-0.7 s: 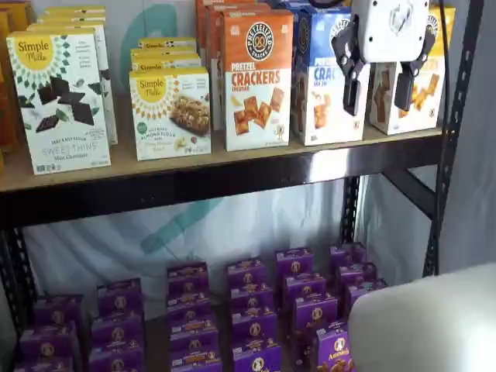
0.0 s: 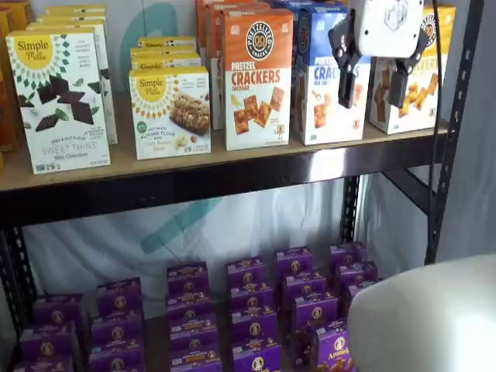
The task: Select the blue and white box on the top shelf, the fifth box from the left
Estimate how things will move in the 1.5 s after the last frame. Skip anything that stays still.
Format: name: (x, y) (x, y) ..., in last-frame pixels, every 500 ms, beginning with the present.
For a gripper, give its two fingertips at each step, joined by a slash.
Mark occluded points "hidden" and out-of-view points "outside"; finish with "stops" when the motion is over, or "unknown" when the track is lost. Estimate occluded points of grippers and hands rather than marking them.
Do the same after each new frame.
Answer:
robot gripper: (348, 107)/(395, 105) (337, 89)/(383, 86) (332, 61)/(375, 54) (330, 39)/(373, 33)

